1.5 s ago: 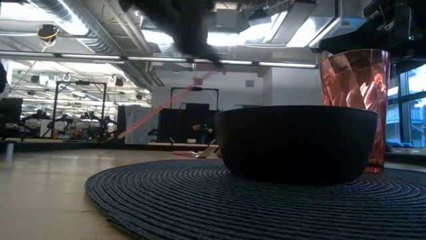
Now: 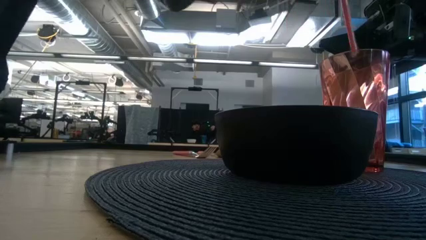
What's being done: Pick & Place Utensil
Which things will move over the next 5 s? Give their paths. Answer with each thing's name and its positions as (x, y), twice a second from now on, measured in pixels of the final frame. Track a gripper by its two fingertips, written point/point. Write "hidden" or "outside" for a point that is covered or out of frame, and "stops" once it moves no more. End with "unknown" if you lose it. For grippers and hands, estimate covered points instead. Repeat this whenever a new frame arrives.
red drinking straw: (347, 13) (342, 25) (337, 37) (335, 72) (334, 76) stops
robot's left gripper: outside outside outside outside outside (187, 10)/(187, 10) (157, 20)/(157, 20) (142, 42)/(142, 42) (145, 68)/(145, 68) (146, 78)/(146, 78) (164, 110)/(164, 110)

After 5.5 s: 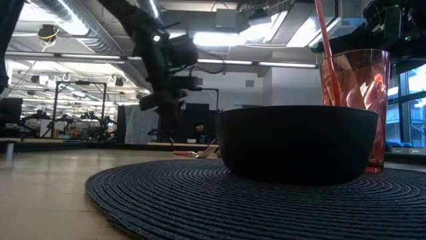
robot's left gripper: (180, 129)/(178, 130) (204, 110)/(201, 113) (197, 115)/(192, 118) (201, 119)/(196, 123) (202, 146)/(190, 152) (200, 146)/(189, 150) (196, 158)/(186, 162) (186, 162)/(185, 163) (188, 151)/(186, 151) (194, 139)/(194, 139) (186, 141)/(182, 143)

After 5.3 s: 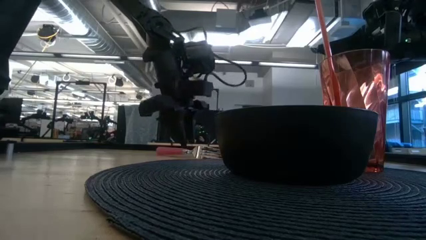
fork with pink handle: (189, 152) (186, 152) (184, 151) (196, 114) (218, 85) (238, 63) (244, 54) (224, 44) (203, 45) (209, 57) (245, 71)
robot's left gripper: (190, 143)/(183, 145) (184, 156)/(178, 158) (180, 155)/(179, 156) (195, 110)/(193, 112) (208, 84)/(206, 86) (232, 60)/(230, 63) (237, 56)/(235, 59) (231, 49)/(229, 52) (195, 38)/(195, 40) (222, 58)/(221, 61) (246, 70)/(245, 73)

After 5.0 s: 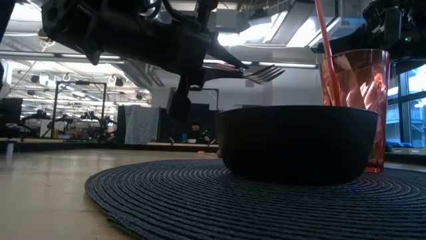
fork with pink handle: (245, 71) (249, 101) (250, 114) (249, 121) (249, 124) (250, 124) (252, 123) (256, 122) (259, 121) (255, 110) (254, 129)
black bowl: (296, 145) (296, 145) (296, 145) (296, 145) (296, 145) (296, 145) (299, 145) (305, 145) (311, 145) stops
robot's left gripper: (246, 70)/(245, 73) (246, 99)/(245, 102) (252, 105)/(251, 108) (248, 117)/(245, 122) (247, 116)/(243, 122) (247, 113)/(243, 119) (242, 117)/(238, 123) (241, 119)/(236, 125) (254, 101)/(245, 114) (231, 44)/(226, 57) (214, 36)/(213, 42)

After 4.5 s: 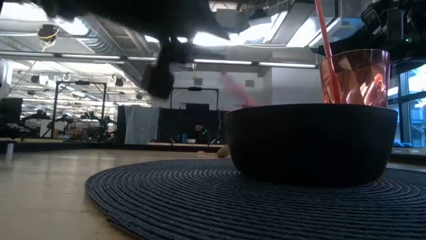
fork with pink handle: (255, 110) (254, 129) stops
robot's left gripper: (231, 44)/(226, 57) (214, 36)/(213, 42) (164, 41)/(164, 41) (128, 3)/(128, 2) (126, 31)/(126, 31) (127, 37)/(127, 37) (127, 40)/(127, 40) (131, 63)/(131, 63) (137, 72)/(137, 72) (177, 103)/(177, 103) (214, 112)/(214, 112)
robot's right gripper: (318, 50)/(318, 51) (318, 50)/(318, 51) (319, 50)/(318, 51) (321, 49)/(320, 50) (321, 48)/(320, 49) (321, 53)/(321, 53) (321, 53)/(321, 54) (320, 55)/(320, 55) (320, 54)/(320, 55) (319, 40)/(319, 41) (319, 44)/(319, 45)

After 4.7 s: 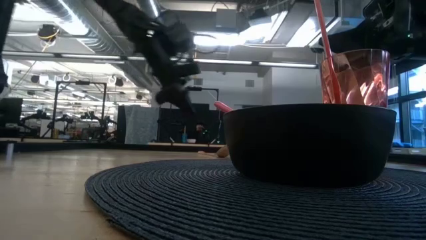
robot's left gripper: (192, 114)/(192, 114) (223, 112)/(223, 112) (188, 133)/(188, 133) (210, 129)/(205, 130) (220, 133)/(211, 135) (224, 133)/(217, 137) (220, 143)/(211, 146) (217, 146)/(207, 150) (223, 137)/(213, 140) (223, 135)/(213, 137) (214, 68)/(210, 68)
robot's right gripper: (319, 41)/(319, 42) (317, 46)/(317, 46) (319, 29)/(319, 30) (318, 34)/(318, 34) (318, 33)/(318, 34) (318, 34)/(318, 35) (318, 34)/(318, 35) (318, 36)/(317, 37) (318, 37)/(317, 38) (318, 37)/(317, 38) (318, 33)/(318, 34)

